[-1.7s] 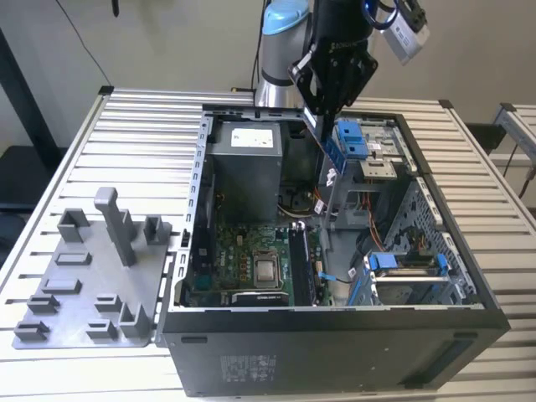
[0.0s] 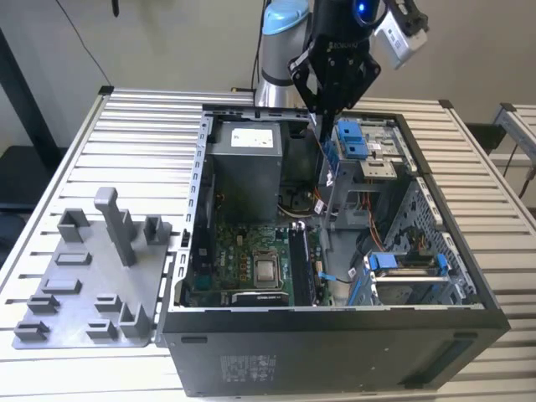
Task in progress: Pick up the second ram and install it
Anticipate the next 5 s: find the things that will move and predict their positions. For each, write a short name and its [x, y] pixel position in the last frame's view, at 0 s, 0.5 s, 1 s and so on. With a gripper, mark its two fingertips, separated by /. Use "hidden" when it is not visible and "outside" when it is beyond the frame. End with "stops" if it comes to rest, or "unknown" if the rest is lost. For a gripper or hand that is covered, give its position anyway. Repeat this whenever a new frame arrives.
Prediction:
RAM stick with white label: [323, 138] [323, 139] [323, 139] [323, 140] [323, 141] [323, 145] [322, 153] [322, 162] [321, 169] [321, 176] [321, 183]
black two-finger gripper: [321, 140]/[325, 139] [321, 140]/[325, 139] [321, 140]/[325, 139] [321, 141]/[325, 140] [321, 142]/[325, 141] [321, 145]/[325, 145] [320, 153]/[324, 153] [319, 161]/[324, 161] [319, 168]/[323, 168] [319, 175]/[323, 175] [318, 182]/[322, 182]

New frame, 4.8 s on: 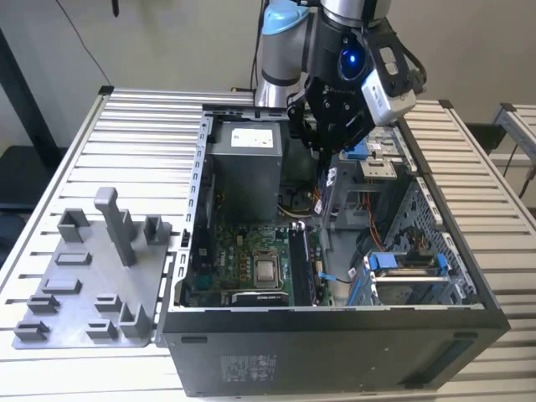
RAM stick with white label: [321, 180] [320, 188] [320, 191] [320, 193] [320, 195] [319, 197] [319, 198] [319, 200] stops
black two-finger gripper: [318, 178]/[322, 178] [318, 186]/[322, 186] [318, 190]/[322, 190] [317, 192]/[322, 192] [317, 193]/[322, 193] [317, 195]/[322, 195] [317, 197]/[321, 197] [317, 199]/[321, 199] stops

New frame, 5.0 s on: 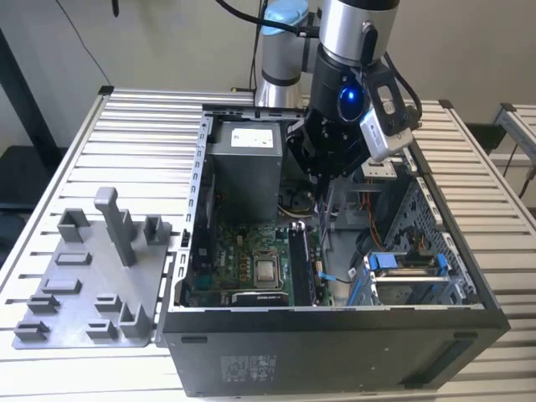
RAM stick with white label: [318, 204] [317, 210] [315, 216] [314, 222] [313, 226] [312, 229] [312, 231] [311, 234] [310, 238] [308, 242] [306, 246]
black two-finger gripper: [316, 203]/[320, 203] [314, 209]/[318, 209] [313, 215]/[317, 215] [311, 220]/[315, 220] [310, 224]/[315, 224] [310, 227]/[314, 227] [309, 230]/[313, 230] [308, 232]/[313, 232] [307, 236]/[311, 236] [307, 240]/[310, 240] [304, 245]/[307, 245]

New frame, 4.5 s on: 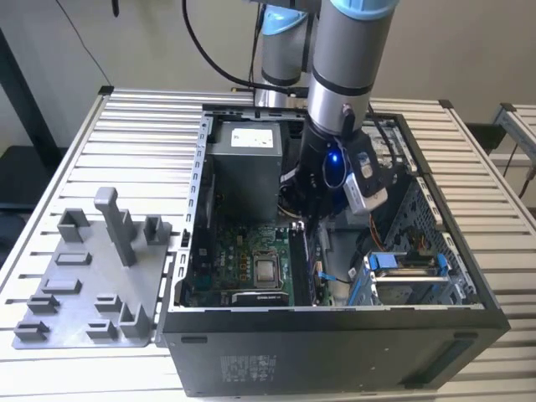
RAM stick with white label: [308, 242] [306, 246] [304, 250] [302, 254] [301, 258] [299, 261] [299, 265] stops
black two-finger gripper: [307, 240]/[310, 240] [304, 245]/[307, 245] [301, 249]/[305, 249] [300, 252]/[303, 252] [299, 256]/[302, 256] [298, 259]/[301, 259] [297, 262]/[301, 262] stops

